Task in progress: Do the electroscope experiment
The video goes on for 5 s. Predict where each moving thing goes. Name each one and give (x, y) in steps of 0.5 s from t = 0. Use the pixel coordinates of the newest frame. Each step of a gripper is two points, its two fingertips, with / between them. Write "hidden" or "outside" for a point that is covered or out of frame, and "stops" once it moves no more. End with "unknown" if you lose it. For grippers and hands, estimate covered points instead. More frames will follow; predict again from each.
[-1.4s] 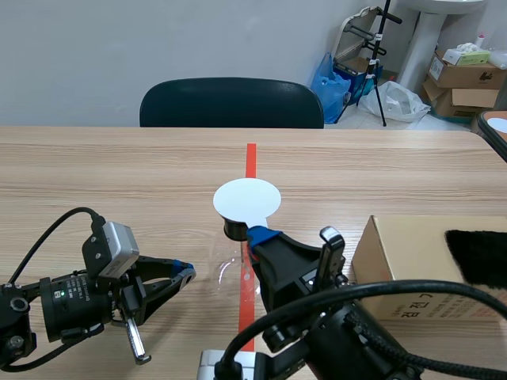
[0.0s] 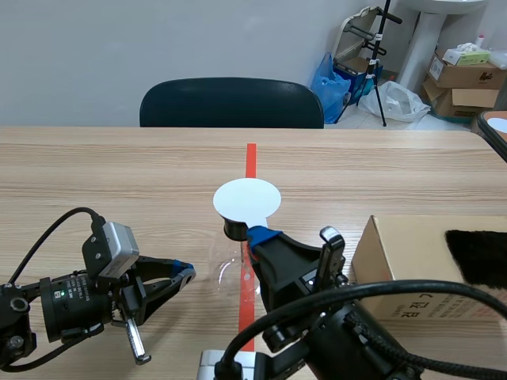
white paddle with red tape: (249, 216) (290, 210) (331, 204) (372, 198) (342, 199) (304, 203) (258, 213) (249, 216) (249, 216) (310, 201) (369, 198)
robot's right gripper: (253, 242)/(253, 241) (254, 242)/(254, 241) (306, 224)/(306, 223) (361, 220)/(362, 219) (362, 220)/(363, 219) (302, 225)/(302, 224) (253, 242)/(253, 241) (253, 242)/(253, 241) (253, 242)/(253, 241) (306, 224)/(306, 223) (359, 220)/(360, 218)

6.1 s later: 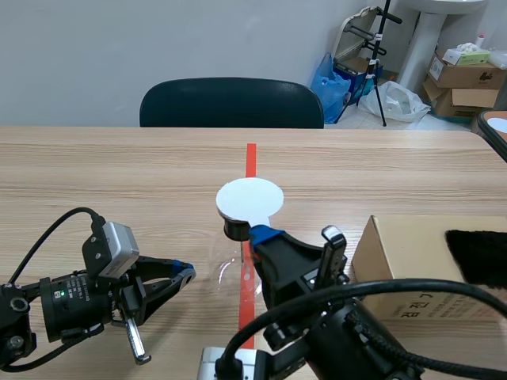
white paddle with red tape: (252, 215) (244, 218) (244, 218) (282, 207) (313, 201) (341, 199) (363, 198) stops
robot's right gripper: (256, 241)/(256, 240) (248, 245)/(248, 244) (248, 245)/(248, 244) (270, 235)/(270, 234) (338, 220)/(339, 219) (354, 220)/(355, 218) stops

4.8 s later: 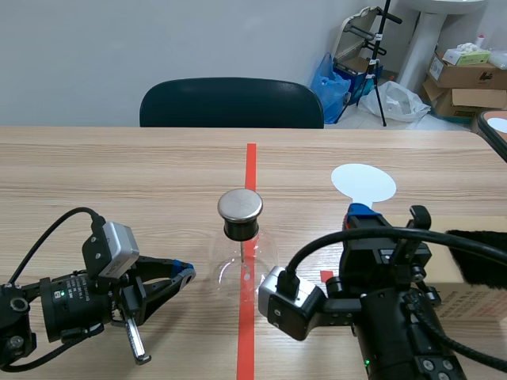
white paddle with red tape: (363, 198) (363, 198) (363, 198) (363, 198) (372, 198) (383, 199) (413, 221) (429, 249) (421, 270) (421, 274) (423, 275)
robot's left gripper: (194, 268)/(194, 268) (194, 268)/(194, 268) (194, 268)/(194, 268) (194, 268)/(194, 268) (194, 268)/(194, 268) (188, 270)/(188, 270) (135, 288)/(136, 292) (17, 239)/outside outside outside (43, 247)/(41, 313)
robot's right gripper: (354, 220)/(355, 218) (354, 220)/(355, 218) (354, 220)/(355, 218) (354, 220)/(355, 218) (353, 220)/(354, 218) (370, 221)/(371, 219) (411, 266)/(412, 265) (434, 282)/(435, 281) (428, 294)/(428, 293) (446, 301)/(447, 300) (437, 297)/(438, 296)

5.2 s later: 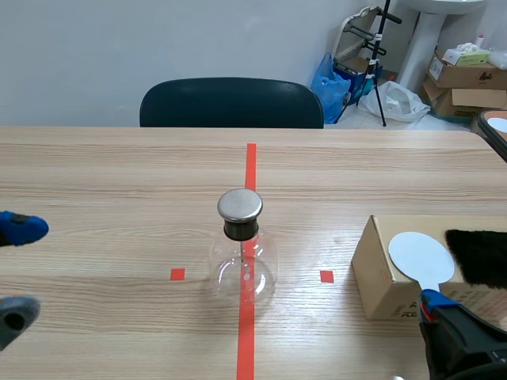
robot's left gripper: (45, 233)/(36, 294) (37, 208)/(44, 279) (45, 229)/(42, 312) (49, 231)/(43, 332) (50, 225)/(41, 345) (50, 225)/(41, 345) (47, 222)/(38, 342) stops
robot's right gripper: (429, 305)/(430, 304) (429, 305)/(430, 304) (421, 315)/(438, 293) (406, 330)/(449, 274) stops

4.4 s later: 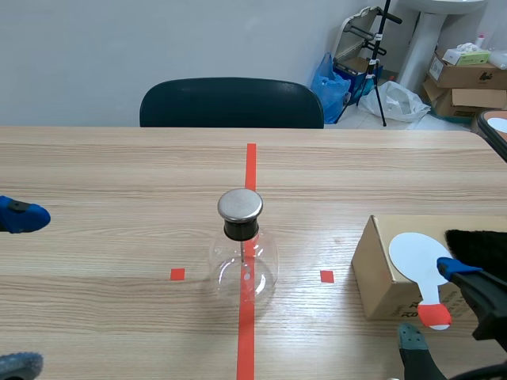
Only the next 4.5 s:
robot's left gripper: (47, 222)/(38, 342) (47, 221)/(38, 342) (47, 221)/(38, 342) (47, 221)/(38, 342) (22, 185)/(68, 267) (48, 140)/(115, 210) (49, 146)/(115, 216) (53, 157)/(117, 227) (54, 159)/(117, 231) (54, 159)/(117, 231)
robot's right gripper: (406, 330)/(450, 274) (406, 330)/(450, 274) (406, 330)/(450, 274) outside/(477, 326) (465, 357)/outside (444, 275)/outside (407, 198)/(500, 138) (427, 216)/outside stops

